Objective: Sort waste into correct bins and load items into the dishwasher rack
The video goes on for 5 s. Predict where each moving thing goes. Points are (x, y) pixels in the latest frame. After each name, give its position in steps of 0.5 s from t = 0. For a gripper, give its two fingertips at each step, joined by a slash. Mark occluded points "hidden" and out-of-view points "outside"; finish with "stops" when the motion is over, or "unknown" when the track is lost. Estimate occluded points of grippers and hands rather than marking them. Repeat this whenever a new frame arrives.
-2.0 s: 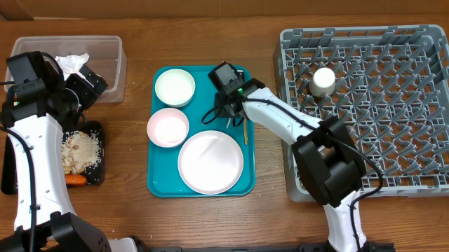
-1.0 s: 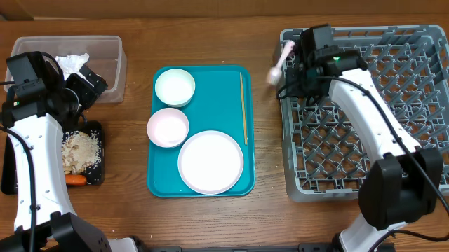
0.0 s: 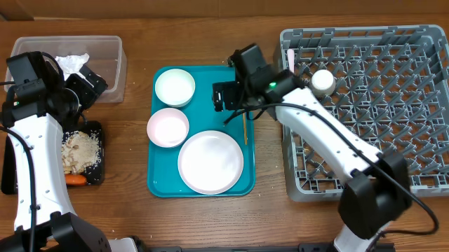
wooden chopstick: (243, 109) (243, 109) (241, 109) (234, 109) (228, 115) (227, 116) (226, 118) (226, 120) (272, 87) (300, 67) hidden
robot's right gripper: (215, 99)/(247, 96) (221, 108)/(249, 107) (219, 110)/(246, 109) (232, 111)/(232, 111) (240, 92)/(240, 92) (216, 120)/(228, 115) (222, 117)/(225, 116) (226, 116)/(226, 116) (271, 72)/(271, 72) (295, 73)/(297, 73) (283, 86)/(306, 86)

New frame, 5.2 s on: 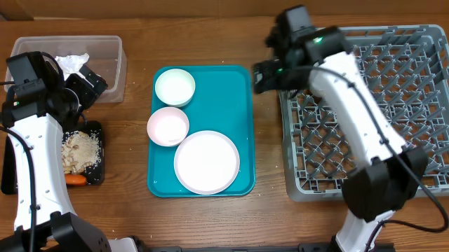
pink plate: (206, 162) (206, 162) (206, 163) (216, 155) (280, 116) (398, 50) (425, 41) (427, 43) (408, 64) (393, 75) hidden
robot's right gripper: (252, 89)/(280, 84) (215, 147)/(237, 137) (227, 156)/(232, 154) (245, 161)/(246, 160) (306, 99)/(307, 99) outside outside outside (447, 49)/outside (366, 20)/(409, 23) (235, 55)/(262, 46)

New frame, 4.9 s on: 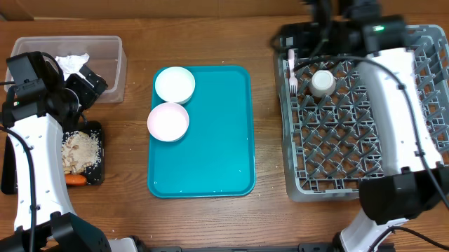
pink plate: hidden (393, 75) (393, 75) (393, 75) (393, 75) (393, 75) (393, 74) (396, 73) (409, 67) (418, 70) (419, 70)
pink bowl: (168, 122) (168, 122) (168, 122) (214, 114) (291, 100) (368, 86) (381, 83) (364, 83) (393, 88) (420, 82) (404, 80)
robot's right gripper: (264, 47)/(293, 40) (167, 113)/(197, 107) (185, 125)/(193, 124) (193, 128)/(193, 128) (304, 78)/(304, 78) (392, 96)/(392, 96) (384, 89)/(384, 89) (384, 94)/(384, 95) (414, 107)/(414, 107) (448, 101)/outside (421, 98)/(421, 98)

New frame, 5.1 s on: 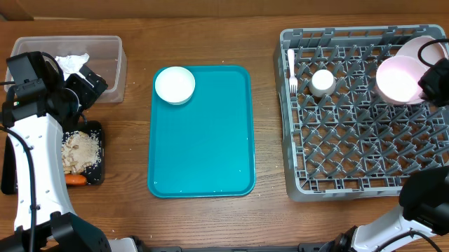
pink bowl: (401, 80) (409, 95) (416, 110) (414, 113) (407, 109) (394, 104) hidden (360, 109) stops
white bowl: (175, 85) (175, 85) (175, 85) (175, 85) (175, 85) (175, 85) (175, 85) (175, 85) (175, 85) (175, 85) (197, 78)
robot's right gripper: (422, 96)/(422, 96) outside (430, 125)/(430, 125) (420, 134)/(420, 134) (407, 128)/(408, 129) (378, 120)/(383, 123) (358, 118)/(364, 121) (347, 96)/(365, 106) (242, 47)/(273, 63) (185, 79)/(209, 89) (191, 98)/(199, 101)

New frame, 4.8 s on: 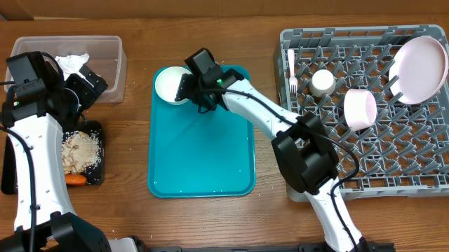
white bowl: (175, 85) (222, 70) (270, 54) (341, 45) hidden hidden hidden hidden hidden hidden hidden
robot's right gripper: (181, 91)/(200, 99) (210, 100)/(211, 100) (279, 79)/(280, 79) (365, 58)/(365, 58) outside outside outside outside outside outside outside

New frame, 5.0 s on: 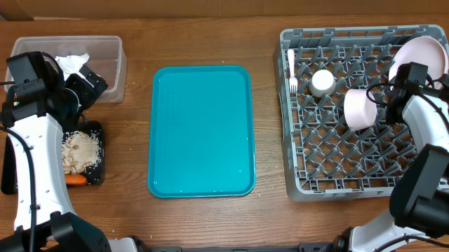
white bowl: hidden hidden (431, 120) (426, 122) (422, 122) stops
robot's right gripper: outside outside (426, 118)/(441, 120) (390, 77)/(429, 93) (287, 71)/(314, 80) (239, 96)/(272, 98) (236, 92)/(269, 94) (277, 114)/(317, 122) (280, 122)/(320, 129) (299, 106)/(337, 108) (305, 144)/(338, 134)

